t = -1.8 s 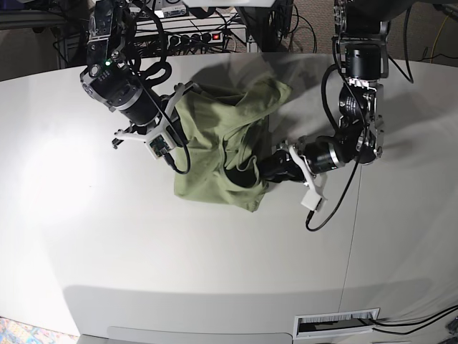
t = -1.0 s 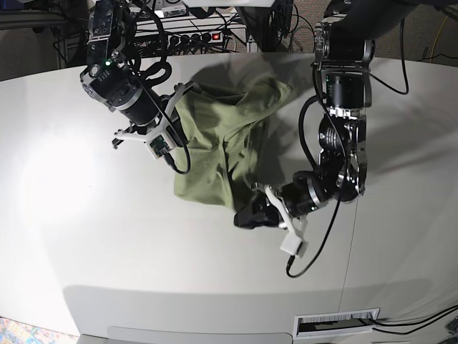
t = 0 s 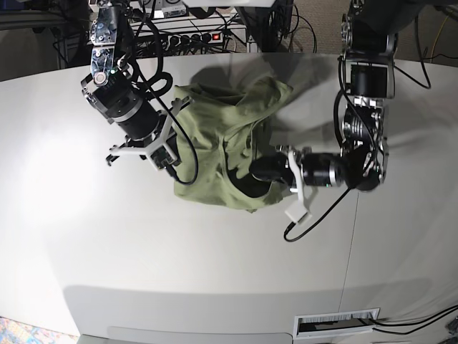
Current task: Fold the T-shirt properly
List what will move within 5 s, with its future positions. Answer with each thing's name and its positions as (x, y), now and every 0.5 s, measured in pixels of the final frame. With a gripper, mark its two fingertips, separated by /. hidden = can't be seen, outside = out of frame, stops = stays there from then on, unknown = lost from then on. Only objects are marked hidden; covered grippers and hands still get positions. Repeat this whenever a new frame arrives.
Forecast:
olive green T-shirt: (226, 145) (226, 145) (223, 153) (219, 167) (217, 173) (217, 173) (217, 174) (223, 172) (230, 170) (236, 169) (236, 169)
robot's left gripper: (252, 174)/(251, 173) (271, 148)/(270, 147) (272, 119)/(272, 119) (271, 123)/(271, 122) (279, 110)/(279, 109) (250, 108)/(249, 107) (213, 108)/(212, 107) (235, 134)/(234, 133) (266, 125)/(265, 124) (296, 156)/(295, 155) (306, 190)/(304, 189)
robot's right gripper: (172, 155)/(172, 155) (176, 157)/(176, 158) (197, 166)/(197, 166) (177, 185)/(177, 185) (174, 174)/(174, 174) (178, 174)/(177, 174) (186, 171)/(186, 171) (202, 160)/(202, 161) (188, 150)/(187, 150) (188, 145)/(187, 146) (189, 142)/(189, 142)

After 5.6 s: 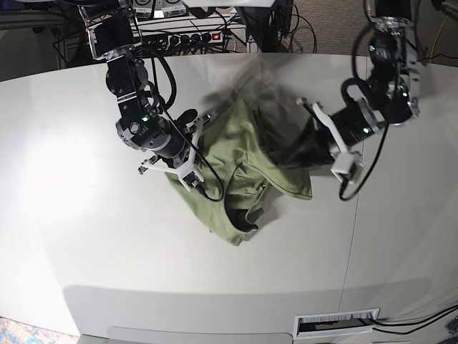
olive green T-shirt: (236, 171) (236, 171) (236, 170) (238, 169) (241, 168) (241, 167) (241, 167) (242, 167) (248, 169) (258, 179) (268, 193)
robot's left gripper: (284, 167)/(283, 166) (253, 173)/(252, 172) (255, 161)/(254, 160) (277, 147)/(276, 146) (268, 139)/(267, 138) (235, 127)/(235, 126) (218, 123)/(217, 122) (229, 117)/(228, 116) (243, 114)/(242, 113) (283, 132)/(282, 131) (294, 147)/(293, 146)
robot's right gripper: (192, 148)/(192, 148) (192, 147)/(192, 147) (192, 146)/(191, 147) (190, 150)/(190, 150) (193, 184)/(193, 185) (183, 217)/(182, 217) (183, 212)/(183, 213) (177, 203)/(176, 203) (175, 190)/(174, 190) (176, 168)/(175, 168) (179, 158)/(178, 158)

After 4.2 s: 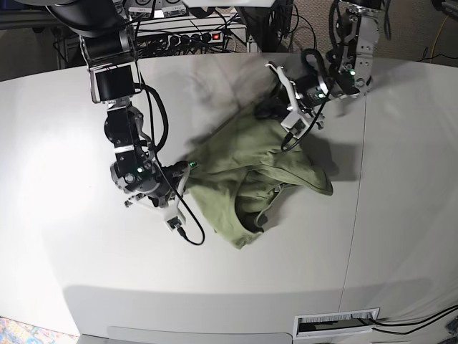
olive green T-shirt: (252, 171) (262, 185) (273, 199) (275, 202) stops
robot's left gripper: (261, 118)/(260, 117) (288, 138)/(287, 138) (306, 158)/(305, 157) (316, 173)/(315, 172) (317, 178)/(316, 177) (338, 145)/(336, 145) (354, 88)/(353, 87) (350, 32)/(348, 31) outside outside outside
robot's right gripper: (175, 184)/(175, 184) (178, 160)/(178, 160) (178, 157)/(178, 157) (177, 155)/(177, 156) (178, 155)/(178, 155) (186, 136)/(185, 136) (172, 90)/(172, 90) (146, 43)/(146, 43) outside outside (164, 2)/(164, 2)

